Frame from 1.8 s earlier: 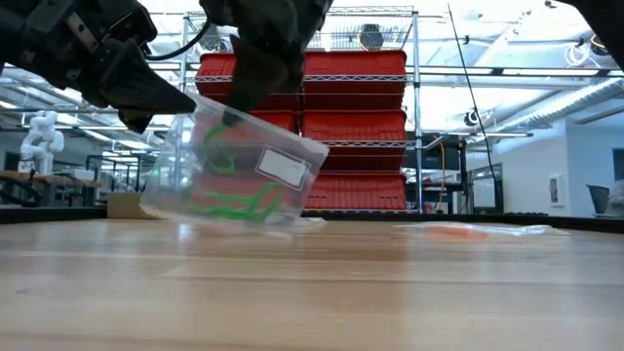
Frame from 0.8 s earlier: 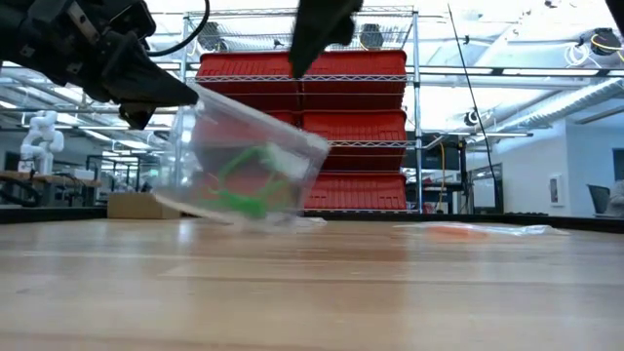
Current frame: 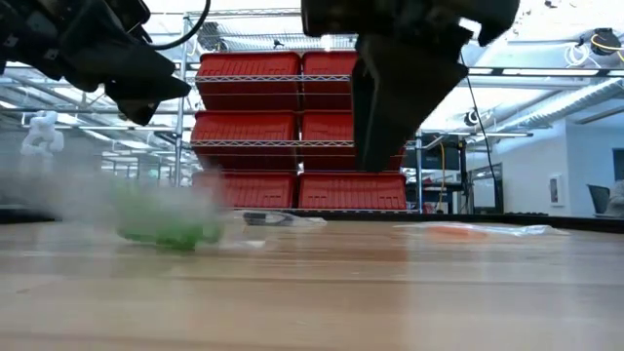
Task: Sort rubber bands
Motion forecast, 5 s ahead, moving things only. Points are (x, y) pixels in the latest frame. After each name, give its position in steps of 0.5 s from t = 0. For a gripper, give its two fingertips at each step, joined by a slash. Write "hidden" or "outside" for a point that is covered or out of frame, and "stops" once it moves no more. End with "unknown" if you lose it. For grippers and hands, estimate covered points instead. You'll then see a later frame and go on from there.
clear zip bag with green rubber bands: (122, 210) (115, 229) (107, 248) (93, 248) (141, 241) (141, 242) (146, 243) (170, 242) (194, 241) (213, 239) (217, 237)
green rubber band: (161, 214) (144, 229) (127, 244) (119, 244) (174, 240) (161, 240) (155, 240) (175, 240) (194, 240) (210, 240) (214, 239)
robot's left gripper: (189, 91)/(174, 72) (184, 139)/(180, 135) (164, 224)/(164, 224) (157, 224)/(157, 224) (112, 215)/(112, 215) (172, 210)/(172, 210) (151, 234)/(151, 234) (149, 161)/(149, 161) (184, 222)/(185, 221) (199, 236)/(204, 223) (214, 249)/(218, 235)
robot's right gripper: (366, 169)/(359, 167) (240, 169)/(242, 170) (166, 164)/(166, 164) (187, 267)/(187, 267) (329, 202)/(329, 202) (216, 150)/(216, 150) (238, 240)/(238, 240) (298, 161)/(298, 161) (229, 171)/(229, 171) (228, 189)/(228, 189) (226, 187)/(226, 187)

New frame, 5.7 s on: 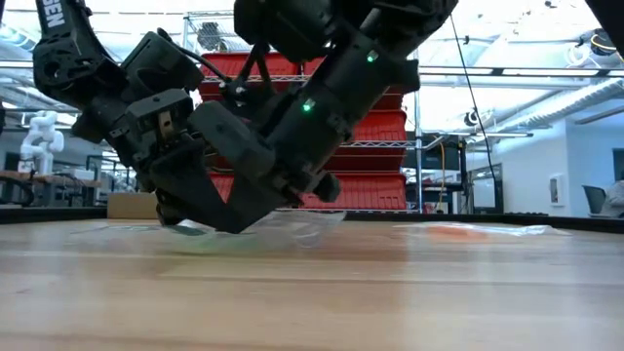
clear zip bag with green rubber bands: (222, 234) (222, 244) (221, 248) (212, 241) (204, 238) (197, 239) (192, 240) stops
green rubber band: (219, 238) (219, 246) (221, 249) (209, 241) (198, 238) (193, 239) stops
robot's left gripper: (214, 248)/(215, 239) (211, 242)/(212, 234) (205, 245)/(207, 237) (201, 242)/(202, 232) (209, 244)/(211, 236) (215, 244)/(217, 235) (210, 250)/(212, 241) (199, 251)/(202, 244) (191, 253)/(193, 244) (195, 254)/(197, 245) (201, 257)/(201, 252)
robot's right gripper: (229, 250)/(229, 250) (228, 241)/(228, 241) (272, 219)/(272, 219) (299, 286)/(299, 286) (284, 285)/(284, 285) (278, 285)/(278, 285) stops

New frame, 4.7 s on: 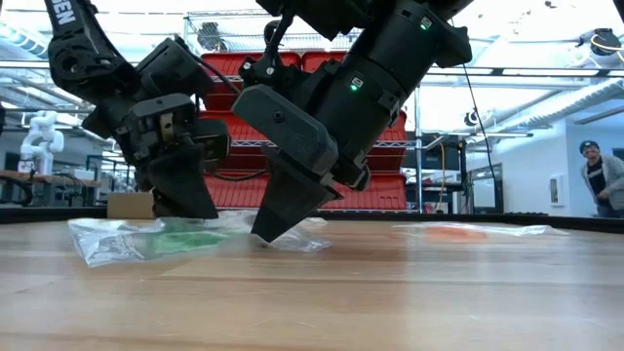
clear zip bag with green rubber bands: (193, 238) (190, 238) (229, 214) (221, 214) (223, 213) (206, 210) (183, 208) (161, 205) (165, 204) (176, 203) (187, 203)
green rubber band: (185, 239) (190, 239) (232, 214) (229, 214) (233, 212) (224, 208) (211, 203) (198, 198) (199, 197) (204, 197) (213, 197)
robot's left gripper: (197, 260)/(198, 251) (195, 254)/(195, 253) (210, 186)/(210, 185) (202, 185)/(202, 185) (207, 181)/(207, 181) (208, 180)/(208, 180) (210, 176)/(210, 176) (208, 157)/(208, 157) (209, 152)/(209, 152) (208, 155)/(208, 155) (207, 157)/(207, 157)
robot's right gripper: (273, 285)/(273, 285) (273, 272)/(273, 272) (264, 172)/(265, 172) (222, 141)/(229, 144) (204, 137)/(217, 143) (203, 150)/(212, 155) (214, 159)/(214, 159) (232, 175)/(232, 175) (259, 197)/(260, 197) (293, 217)/(293, 217) (319, 230)/(319, 230)

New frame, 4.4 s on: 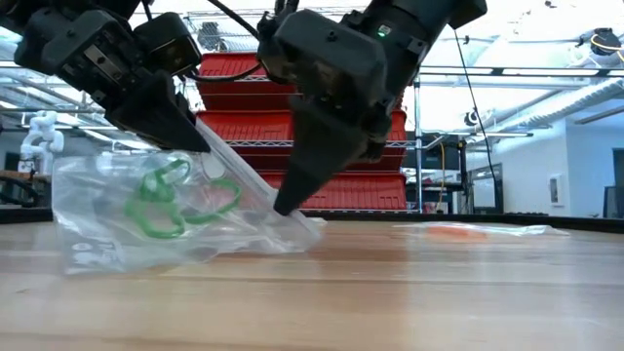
clear zip bag with green rubber bands: (174, 203) (185, 203) (195, 203) (199, 213) (197, 231) (201, 243) (232, 236) (232, 236) (232, 236) (237, 236) (241, 235)
green rubber band: (203, 197) (211, 197) (219, 197) (217, 208) (209, 227) (209, 241) (239, 236) stops
clear zip bag with black rubber bands: (268, 218) (268, 218) (268, 218) (268, 218) (268, 218) (268, 218) (268, 218) (268, 218) (267, 218) (224, 220) (182, 221)
clear zip bag with orange rubber bands: (478, 230) (478, 230) (478, 230) (478, 230) (478, 230) (485, 231) (522, 236) (522, 236) (513, 230) (518, 237) (523, 244)
robot's left gripper: (209, 154)/(209, 154) (207, 157)/(207, 157) (205, 157)/(205, 157) (211, 158)/(206, 151) (194, 165)/(186, 158) (238, 229)/(238, 229) (264, 202)/(264, 202) (270, 181)/(270, 181) (271, 217)/(271, 217) (231, 218)/(232, 218) (180, 221)/(180, 221)
robot's right gripper: (284, 212)/(284, 212) (318, 230)/(318, 230) (319, 233)/(326, 232) (361, 209)/(365, 207) (457, 177)/(453, 171) (502, 209)/(502, 209) (570, 215)/(570, 215) (474, 175)/(474, 175) (447, 235)/(447, 235) (433, 249)/(433, 249) (315, 183)/(315, 183)

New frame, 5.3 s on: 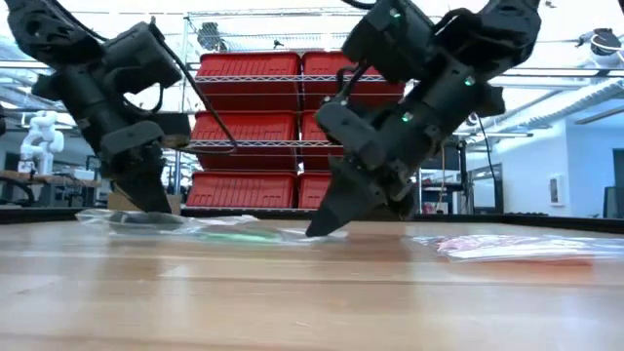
clear zip bag with green rubber bands: (244, 235) (292, 233) (314, 233) (316, 233) (316, 233) (315, 233) (314, 232) stops
green rubber band: (244, 235) (298, 234) (320, 233) (320, 233) (320, 233) (319, 233) (317, 232) (314, 232) stops
clear zip bag with black rubber bands: (156, 222) (148, 222) (142, 222) (136, 223) stops
clear zip bag with orange rubber bands: (527, 248) (527, 248) (527, 248) (525, 246) (520, 242) (517, 241) (517, 241) (518, 240) (519, 240) (505, 237) (497, 236)
robot's left gripper: (169, 222)/(169, 222) (176, 211)/(176, 211) (177, 194)/(177, 194) (139, 220)/(139, 220) (147, 208)/(147, 208) (212, 165)/(212, 165) (217, 165)/(217, 165) stops
robot's right gripper: (317, 249)/(317, 249) (374, 216)/(374, 216) (485, 193)/(485, 193) (535, 248)/(535, 248) (522, 238)/(522, 238) (418, 178)/(418, 178) (383, 231)/(383, 231) (363, 223)/(363, 223) (435, 211)/(435, 211) (453, 238)/(453, 238) (440, 233)/(440, 233)

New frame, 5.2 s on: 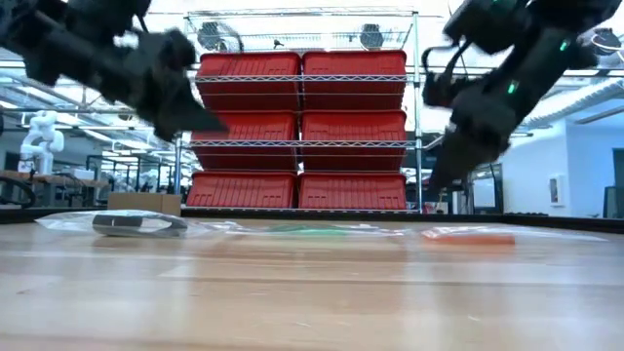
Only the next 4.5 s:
robot's left gripper: (227, 132)/(227, 132) (174, 89)/(174, 89) (170, 95)/(170, 95) (172, 102)/(172, 102) (172, 91)/(172, 91) (172, 102)/(172, 101) stops
robot's right gripper: (427, 194)/(427, 194) (464, 89)/(464, 89) (451, 93)/(451, 93) (455, 125)/(455, 125) (485, 69)/(485, 69) (477, 93)/(477, 93) (476, 100)/(476, 100) stops

